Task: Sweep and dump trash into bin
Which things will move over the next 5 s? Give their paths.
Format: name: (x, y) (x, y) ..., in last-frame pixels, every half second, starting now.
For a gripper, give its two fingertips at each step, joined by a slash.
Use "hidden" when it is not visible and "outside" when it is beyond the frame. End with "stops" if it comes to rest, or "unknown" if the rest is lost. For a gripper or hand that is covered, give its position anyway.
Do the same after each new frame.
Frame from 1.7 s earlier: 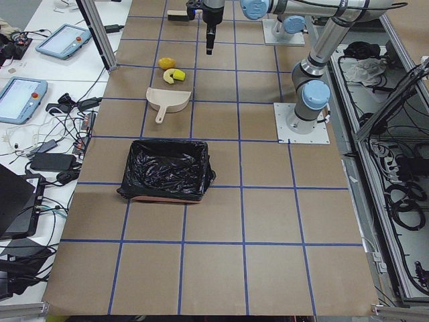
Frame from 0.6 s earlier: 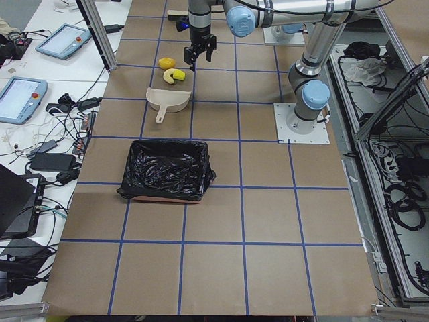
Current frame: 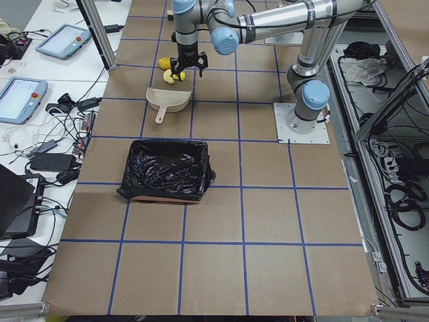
hand brush with black bristles: (184, 14) (184, 14) (184, 14) (184, 14) (184, 14) (184, 14) (184, 14) (183, 14) (182, 15) (181, 25) (180, 34)
robot's left gripper: (178, 85)/(197, 82) (168, 104)/(187, 103) (160, 108)/(179, 108) (156, 109)/(174, 109) (154, 110)/(172, 110) (155, 112)/(173, 112) (156, 113)/(174, 113) (157, 115)/(175, 114) (159, 115)/(173, 115) (162, 116)/(169, 116) (162, 116)/(168, 116)
robot's right gripper: outside outside (201, 5)/outside (202, 12)/(202, 5) (202, 14)/(203, 8) (202, 15)/(203, 10) (202, 15)/(203, 11) (202, 15)/(202, 13) (199, 14)/(199, 12) (197, 19)/(197, 17) (198, 32)/(199, 30)

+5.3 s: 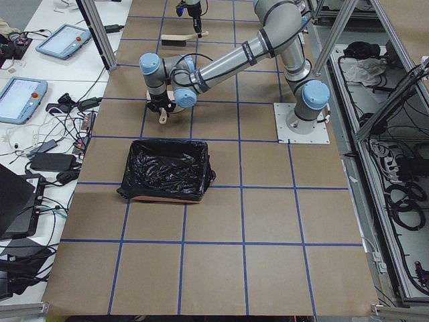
hand brush with black bristles: (180, 39) (180, 45) (181, 50) (182, 57) (182, 64) (182, 71) hidden hidden hidden hidden (178, 58)
robot's right gripper: (200, 39)/(201, 37) (200, 49)/(201, 47) (202, 55)/(203, 52) (202, 60)/(203, 57) (202, 67)/(203, 65) (202, 77)/(203, 74) (202, 85)/(203, 82) (205, 92)/(206, 89) (206, 92)/(207, 90) (201, 85)/(203, 83) (197, 62)/(199, 60)

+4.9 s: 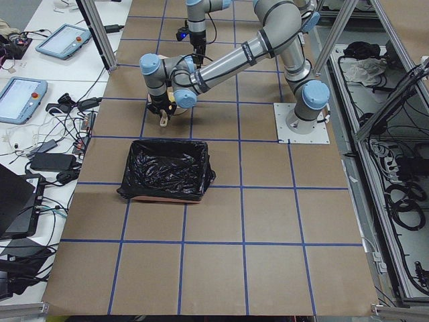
beige dustpan: (168, 104) (167, 103) (166, 102) (164, 99) (162, 94) (160, 106) (159, 132) (167, 146) (175, 160) (184, 172) (191, 179)
hand brush with black bristles: (180, 62) (175, 45) (169, 27) (171, 16) (178, 12) (182, 10) (183, 10) (183, 11) stops
round yellow-orange lump: hidden hidden hidden hidden (143, 85) (144, 100) (148, 126) (156, 140) (165, 155) (172, 166) (174, 171)
curved pale yellow piece: (166, 96) (166, 96) (166, 96) (166, 96) hidden hidden (163, 130) (171, 145) (179, 160) (184, 169) hidden
robot's left gripper: (163, 119)/(169, 119) (162, 117)/(168, 117) (161, 118)/(167, 118) (161, 113)/(168, 113) (161, 107)/(168, 107) (166, 129)/(174, 127) (177, 155)/(185, 152) (183, 170)/(191, 166) (190, 187)/(198, 184) (195, 202)/(204, 200) (195, 210)/(204, 209)
robot's right gripper: (199, 69)/(201, 67) (190, 43)/(192, 41) (187, 24)/(188, 21) (194, 12)/(195, 9) (199, 10)/(200, 8) (200, 11)/(200, 9) stops

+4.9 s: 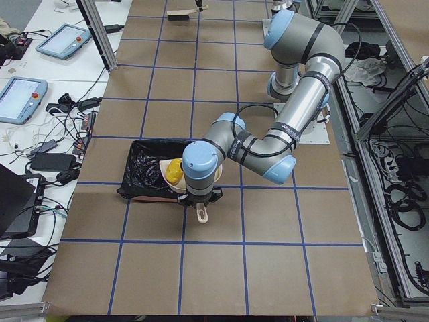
beige dustpan: (191, 178) (192, 181) (192, 183) (191, 183) (189, 184) (188, 184) (186, 180) (183, 177) (181, 171) (178, 160) (175, 146)
curved pale yellow piece: hidden hidden hidden hidden hidden (185, 176) (182, 171) (180, 166) stops
yellow and green sponge: hidden hidden (208, 179) (204, 178) (201, 178) (198, 176) (196, 171) (193, 166) stops
robot's left gripper: (195, 208)/(204, 207) (192, 212)/(202, 210) (189, 210)/(198, 209) (185, 211)/(195, 210) (181, 207)/(190, 206) (170, 202)/(180, 201) (163, 191)/(172, 191) (160, 186)/(169, 185) (157, 179)/(167, 179) (152, 159)/(162, 161) (151, 137)/(160, 139)
robot's right gripper: (201, 13)/(201, 11) (201, 12)/(201, 4) (197, 1)/outside outside outside outside stops

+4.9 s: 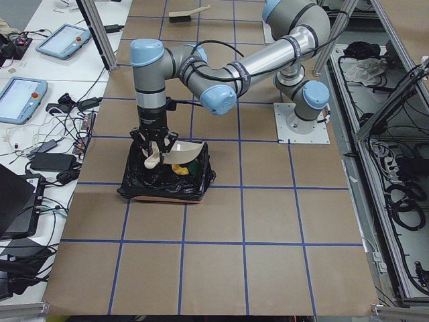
beige dustpan: (176, 153) (171, 129) (166, 104) (165, 93) (167, 95) (169, 97) (171, 98) stops
robot's left gripper: (152, 143)/(161, 144) (148, 119)/(156, 120) (154, 112)/(161, 113) (160, 107)/(167, 107) (165, 112)/(172, 112) (163, 112)/(169, 112) (165, 112)/(171, 112) (164, 112)/(173, 112) (160, 104)/(174, 104) (166, 83)/(181, 80) (183, 67)/(195, 59)

